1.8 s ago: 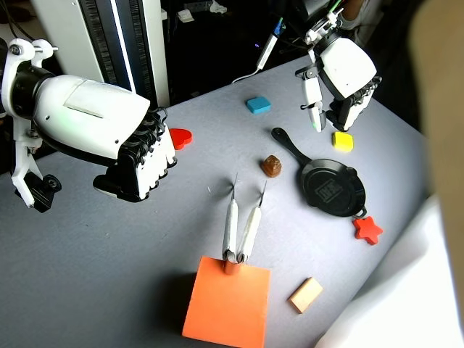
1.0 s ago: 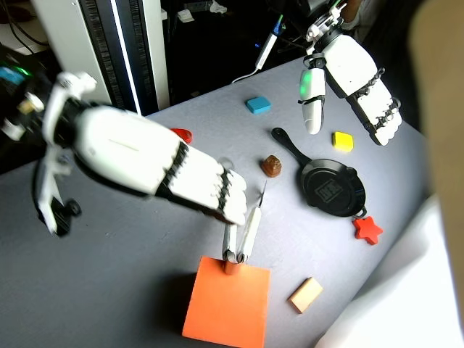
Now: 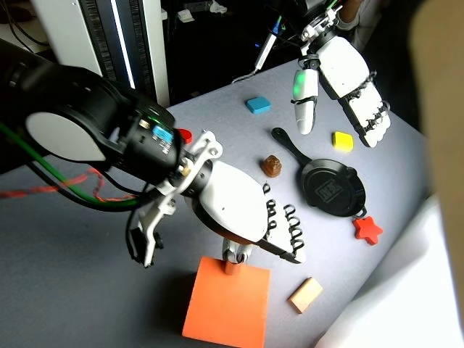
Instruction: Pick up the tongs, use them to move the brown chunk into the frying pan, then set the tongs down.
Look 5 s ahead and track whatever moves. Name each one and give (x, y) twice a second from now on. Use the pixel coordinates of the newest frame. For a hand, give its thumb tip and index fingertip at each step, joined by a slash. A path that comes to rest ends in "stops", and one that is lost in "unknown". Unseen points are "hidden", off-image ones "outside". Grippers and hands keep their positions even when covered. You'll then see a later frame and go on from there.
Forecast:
white and metal tongs: (242, 225) (242, 225) (242, 226) (243, 226) (242, 218) (239, 179) (243, 155) (235, 154) (233, 158) (244, 155) (247, 161)
left robot hand: (236, 208)/(292, 232) (234, 214)/(291, 236) (233, 219)/(287, 240) (231, 222)/(275, 240) (228, 216)/(265, 232) (227, 176)/(266, 196) (234, 148)/(274, 172) (226, 147)/(265, 173) (230, 150)/(257, 183) (241, 148)/(262, 183) (245, 154)/(264, 187)
right robot hand: (304, 133)/(370, 146) (305, 133)/(370, 146) (305, 133)/(370, 146) (307, 132)/(370, 145) (307, 132)/(370, 144) (308, 131)/(372, 141) (327, 122)/(387, 122) (336, 110)/(388, 101) (336, 110)/(389, 100) stops

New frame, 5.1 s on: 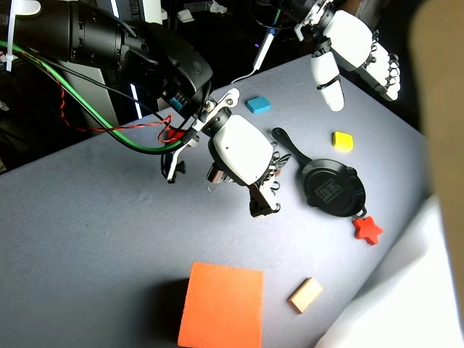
white and metal tongs: (247, 163) (251, 167) (250, 170) (246, 169) (237, 163) (268, 174) (308, 186) (313, 190) (304, 185) (289, 185) (265, 168)
brown chunk: (271, 166) (271, 166) (270, 164) (273, 163) (265, 159) (297, 169) hidden hidden (331, 185) stops
left robot hand: (245, 156)/(264, 189) (247, 159)/(266, 192) (248, 162)/(258, 191) (244, 162)/(247, 188) (235, 157)/(234, 179) (267, 167)/(265, 190) (306, 179)/(306, 204) (309, 181)/(313, 209) (299, 175)/(309, 205) (285, 168)/(289, 207) (265, 146)/(262, 189)
right robot hand: (338, 110)/(392, 99) (336, 111)/(391, 100) (333, 111)/(389, 101) (331, 112)/(387, 102) (331, 112)/(387, 103) (326, 115)/(382, 106) (327, 115)/(384, 106) (328, 114)/(384, 106) (328, 114)/(384, 106) (319, 120)/(376, 117) (300, 129)/(360, 138)

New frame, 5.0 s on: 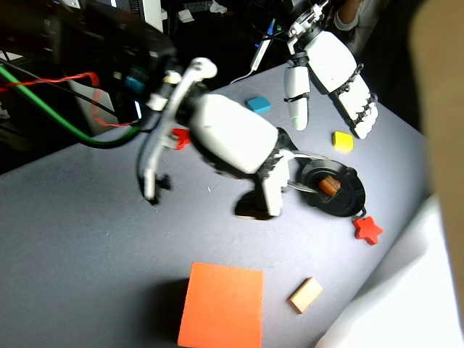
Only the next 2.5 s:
white and metal tongs: (265, 168) (243, 177) (221, 186) (210, 184) (208, 177) (208, 176)
left robot hand: (265, 146)/(262, 189) (246, 159)/(251, 198) (227, 171)/(240, 207) (221, 173)/(244, 217) (210, 166)/(219, 192) (175, 185)/(162, 196)
right robot hand: (300, 129)/(360, 138) (291, 131)/(353, 146) (281, 133)/(346, 153) (284, 132)/(349, 153) (277, 130)/(331, 152) (279, 128)/(305, 135)

